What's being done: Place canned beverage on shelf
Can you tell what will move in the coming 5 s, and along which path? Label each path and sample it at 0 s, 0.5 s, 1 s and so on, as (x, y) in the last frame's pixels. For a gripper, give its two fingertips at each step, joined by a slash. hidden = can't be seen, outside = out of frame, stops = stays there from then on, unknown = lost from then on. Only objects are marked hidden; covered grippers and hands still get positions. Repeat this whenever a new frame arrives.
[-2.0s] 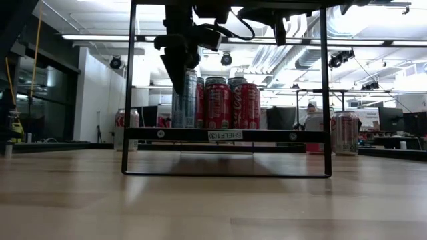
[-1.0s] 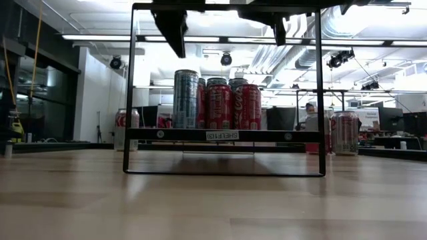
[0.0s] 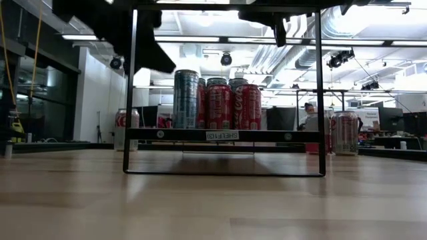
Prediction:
robot's left gripper: (173, 71)/(173, 70) (180, 97)/(180, 97) (184, 100)/(184, 100) (183, 69)/(183, 69) outside outside outside outside outside stops
robot's right gripper: (238, 16)/(238, 16) (238, 18)/(238, 18) (238, 18)/(238, 18) (238, 15)/(238, 15) (237, 9)/(237, 9) (237, 9)/(237, 9) outside/(237, 6) outside/(237, 9) outside/(346, 19) outside outside

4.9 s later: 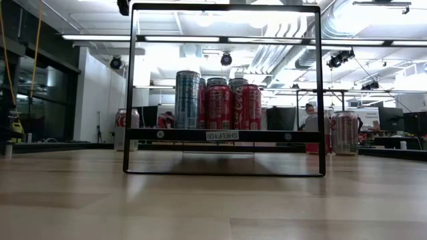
slim blue and silver can: hidden hidden hidden hidden hidden (410, 113) (398, 118) (388, 123) stops
robot's right gripper: outside outside outside outside outside outside (398, 101)/(402, 101) (396, 100)/(402, 101) (407, 74)/(414, 81) (362, 61)/(403, 69) (358, 80)/(402, 87)

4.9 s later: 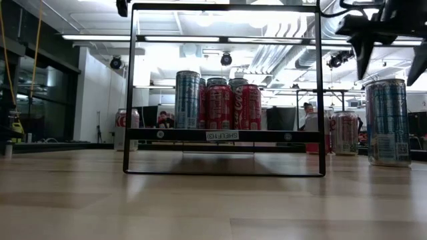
slim blue and silver can: (388, 123) (378, 122) (369, 122) (356, 122) (343, 121) (341, 122) (340, 123) (336, 124) (332, 124) (293, 81) (248, 74)
robot's right gripper: (361, 81)/(407, 87) (360, 94)/(406, 98) (368, 100)/(396, 101) (334, 94)/(345, 98) (334, 98)/(342, 101) (333, 97)/(339, 101) (343, 98)/(331, 99) (334, 97)/(318, 96) (336, 102)/(322, 102) (304, 55)/(299, 62) (235, 48)/(241, 54)

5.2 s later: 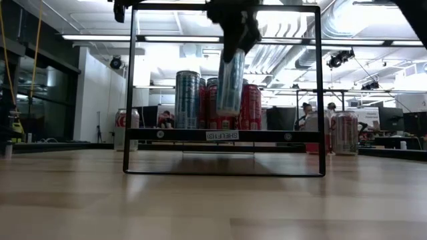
slim blue and silver can: (231, 82) (233, 98) stops
robot's left gripper: outside outside outside outside outside outside (161, 18)/(161, 17) (152, 17)/(152, 16) stops
robot's right gripper: (228, 62)/(235, 66) (227, 74)/(236, 78) (221, 68)/(230, 73) (253, 47)/(254, 51) (304, 60)/(304, 61) (271, 64)/(271, 64) (265, 58)/(265, 58) (265, 56)/(265, 56) (265, 56)/(265, 56) (262, 68)/(263, 68) (248, 94)/(248, 94)

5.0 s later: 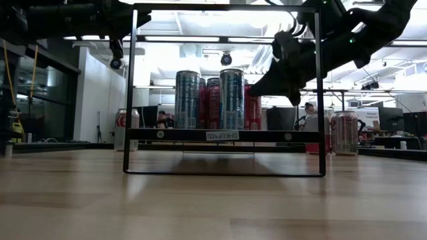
slim blue and silver can: (232, 101) (232, 101) (232, 101) (229, 101) (225, 102) (222, 102) (218, 102) (214, 102) (211, 102) stops
robot's right gripper: (248, 94)/(248, 94) (246, 96)/(246, 96) (246, 96)/(246, 96) (242, 92)/(242, 92) (243, 94)/(243, 94) (236, 101)/(236, 101) (234, 95)/(234, 95) (227, 96)/(227, 96) (236, 95)/(236, 95) (242, 28)/(242, 28) (241, 26)/(241, 26)

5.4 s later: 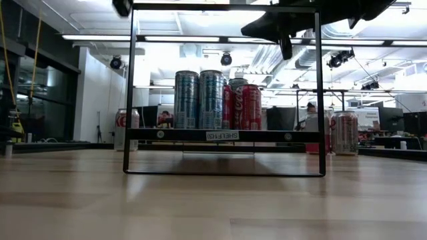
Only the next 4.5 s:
robot's left gripper: outside outside outside outside outside outside outside outside (166, 31)/(161, 22) (195, 47)/(193, 41)
robot's right gripper: (242, 32)/(242, 32) (248, 48)/(248, 48) (250, 54)/(250, 54) (250, 55)/(250, 55) (251, 58)/(251, 58) (253, 61)/(253, 61) (253, 62)/(253, 62) (253, 62)/(253, 62) (253, 53)/(253, 53) (281, 38)/(281, 38)

